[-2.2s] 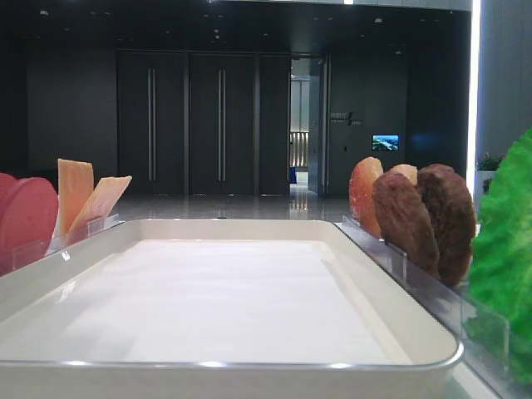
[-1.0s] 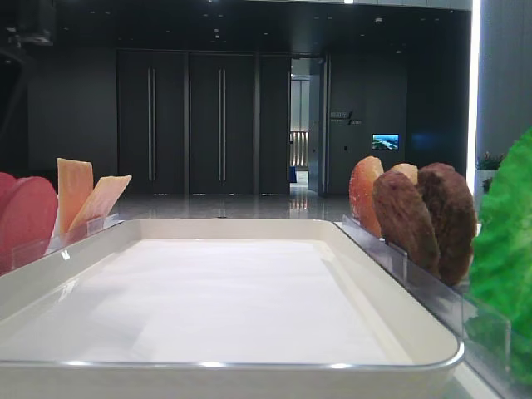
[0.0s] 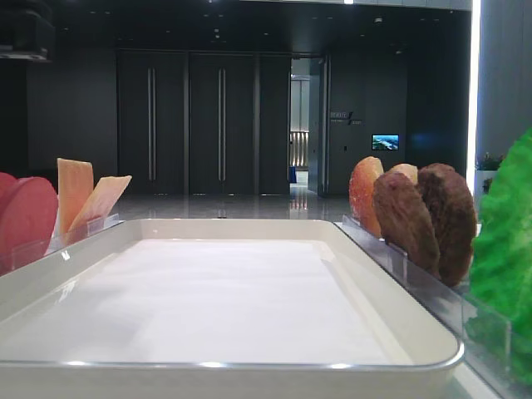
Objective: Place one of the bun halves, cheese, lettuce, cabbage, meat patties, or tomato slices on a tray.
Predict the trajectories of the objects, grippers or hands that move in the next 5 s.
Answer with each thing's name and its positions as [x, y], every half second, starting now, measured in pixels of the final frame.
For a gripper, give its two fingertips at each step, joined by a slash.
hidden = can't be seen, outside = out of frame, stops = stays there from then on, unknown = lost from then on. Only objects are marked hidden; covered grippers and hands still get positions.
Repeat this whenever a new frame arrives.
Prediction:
toasted bun half: hidden hidden hidden [33, 138] [102, 124] [157, 178] [191, 248] [176, 273] [172, 276] [146, 305] [134, 324]
robot's left gripper: outside outside outside outside/[26, 85] [89, 88]/[118, 68] [138, 150]/[162, 126] [180, 229]/[202, 204] [157, 257]/[180, 232] [153, 260]/[179, 233] [65, 325]/[136, 269] [5, 224]/[70, 173]

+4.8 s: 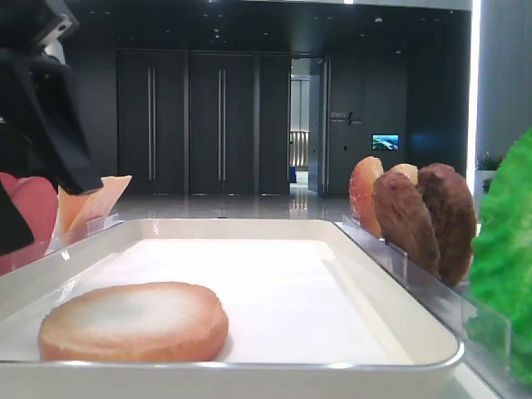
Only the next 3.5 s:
robot's left gripper: [38, 274]/[105, 220] outside/[55, 94] outside outside stops

